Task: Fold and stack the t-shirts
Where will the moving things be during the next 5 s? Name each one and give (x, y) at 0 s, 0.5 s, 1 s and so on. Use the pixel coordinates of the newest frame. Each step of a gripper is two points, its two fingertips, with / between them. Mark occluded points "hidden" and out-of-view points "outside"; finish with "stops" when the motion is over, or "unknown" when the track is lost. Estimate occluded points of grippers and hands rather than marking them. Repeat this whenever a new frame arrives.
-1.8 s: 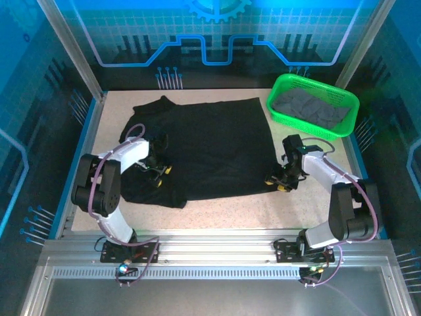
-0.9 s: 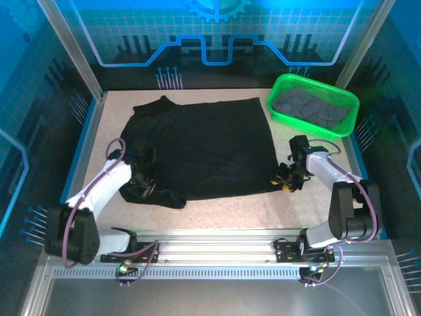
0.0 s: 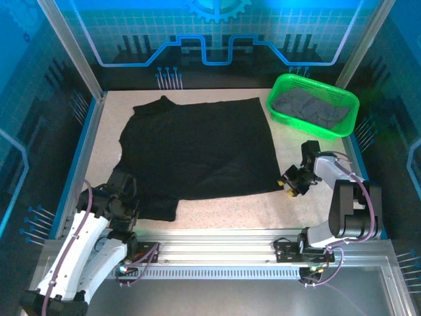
black t-shirt: (195, 153) (195, 153) (196, 148) (196, 142) (196, 140) (196, 140) (196, 140) (196, 140) (195, 139) (195, 144) (199, 153)
robot's left gripper: (135, 219)/(135, 219) (136, 216)/(136, 216) (144, 172)/(144, 171) (139, 149)/(139, 149) (136, 138)/(137, 138) (138, 134)/(138, 134) (139, 132)/(145, 125) (134, 169)/(138, 163) (128, 172)/(131, 169) (127, 175)/(129, 171) (132, 193)/(135, 187)
robot's right gripper: (281, 184)/(287, 191) (281, 188)/(281, 188) (279, 168)/(279, 169) (277, 155)/(277, 156) (275, 145)/(275, 145) (272, 140)/(272, 141) (268, 136)/(274, 141) (261, 142)/(267, 145) (260, 156)/(266, 158) (264, 161)/(271, 162) (276, 183)/(284, 185)

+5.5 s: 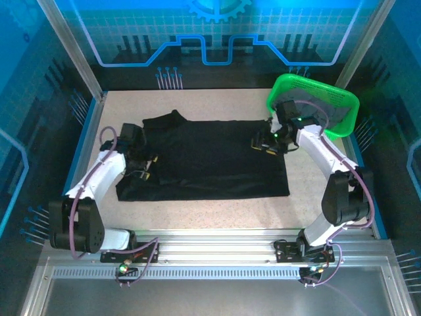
robot's left gripper: (147, 173)/(153, 161) (159, 188)/(165, 175) (164, 175)/(164, 175) (179, 164)/(179, 164) (182, 161)/(190, 159) (166, 160)/(168, 159) (172, 162)/(173, 162) (168, 161)/(174, 156) (177, 159)/(183, 155) (177, 159)/(181, 156) (181, 167)/(185, 165)
robot's right gripper: (255, 147)/(267, 151) (231, 142)/(241, 147) (228, 142)/(239, 147) (229, 142)/(239, 147) (230, 147)/(240, 152) (237, 163)/(245, 167) (237, 161)/(244, 164) (239, 160)/(247, 164) (236, 157)/(244, 161) stops

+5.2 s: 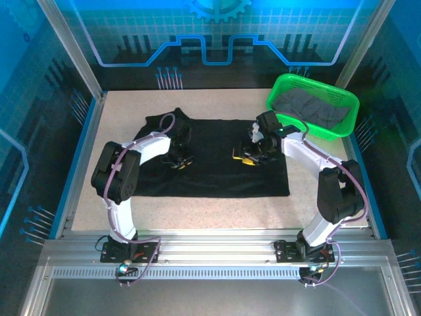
black t-shirt: (205, 158) (207, 158) (207, 158) (203, 162) (197, 170) (194, 174) stops
robot's left gripper: (184, 166)/(188, 164) (194, 166)/(194, 166) (166, 157)/(168, 156) (153, 180)/(154, 179) (138, 194)/(139, 192) (128, 132)/(134, 124) (128, 135)/(135, 127) (137, 133)/(138, 132) (143, 118)/(143, 118) (147, 109)/(147, 109) (150, 113)/(150, 113)
robot's right gripper: (234, 157)/(243, 161) (234, 157)/(243, 161) (253, 171)/(260, 175) (250, 183)/(257, 185) (241, 198)/(249, 199) (241, 141)/(251, 145) (244, 131)/(254, 136) (247, 137)/(256, 141) (261, 129)/(269, 135) (260, 132)/(269, 136) (261, 135)/(269, 137)

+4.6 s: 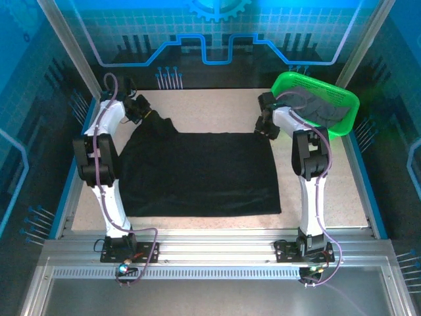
black t-shirt: (194, 172) (194, 172) (195, 170) (195, 172) (196, 179) (196, 185) stops
robot's left gripper: (148, 112)/(149, 112) (150, 112)/(150, 112) (150, 112)/(150, 112) (148, 118)/(148, 118) (130, 147)/(130, 147) (121, 178)/(121, 177) (120, 189)/(120, 189) (122, 198)/(122, 197) stops
robot's right gripper: (260, 133)/(269, 136) (261, 135)/(269, 137) (263, 133)/(265, 133) (266, 131)/(266, 131) (268, 137)/(269, 138) (273, 157)/(274, 157) (274, 166)/(278, 167) (271, 167)/(279, 170) (271, 163)/(272, 164) (277, 178)/(278, 178) (277, 187)/(278, 188)

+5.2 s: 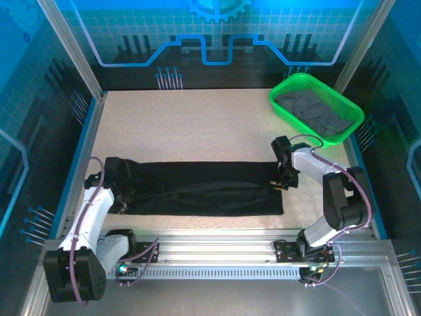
black t-shirt: (195, 188) (196, 185) (197, 174) (199, 163) stops
robot's left gripper: (122, 207)/(126, 201) (134, 177)/(137, 171) (146, 166)/(150, 161) (151, 151)/(156, 145) (141, 160)/(147, 153) (156, 155)/(165, 150) (161, 163)/(166, 161) (169, 166)/(169, 166) (170, 185)/(174, 183) (174, 164)/(182, 159) (200, 155)/(206, 152)
robot's right gripper: (278, 188)/(279, 188) (266, 176)/(268, 177) (262, 161)/(264, 162) (249, 145)/(252, 146) (244, 157)/(247, 158) (245, 155)/(248, 155) (245, 155)/(248, 156) (246, 156)/(250, 157) (242, 149)/(245, 150) (234, 153)/(238, 154) (241, 165)/(244, 166)

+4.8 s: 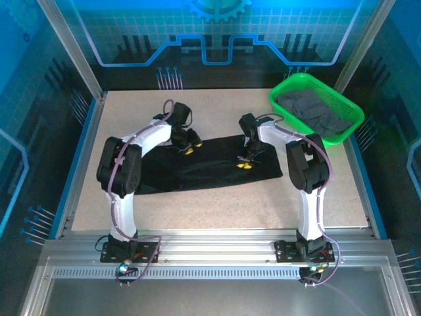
robot's left gripper: (192, 150)/(199, 146) (202, 168)/(206, 166) (196, 165)/(204, 160) (146, 176)/(152, 170) (145, 203)/(151, 196) (143, 193)/(150, 184) (134, 201)/(142, 193) (141, 201)/(143, 199) (141, 195)/(142, 195) (146, 199)/(146, 199) (145, 207)/(145, 206)
robot's right gripper: (240, 166)/(244, 167) (238, 154)/(241, 155) (220, 163)/(223, 163) (220, 159)/(223, 160) (217, 155)/(221, 156) (216, 159)/(220, 159) stops

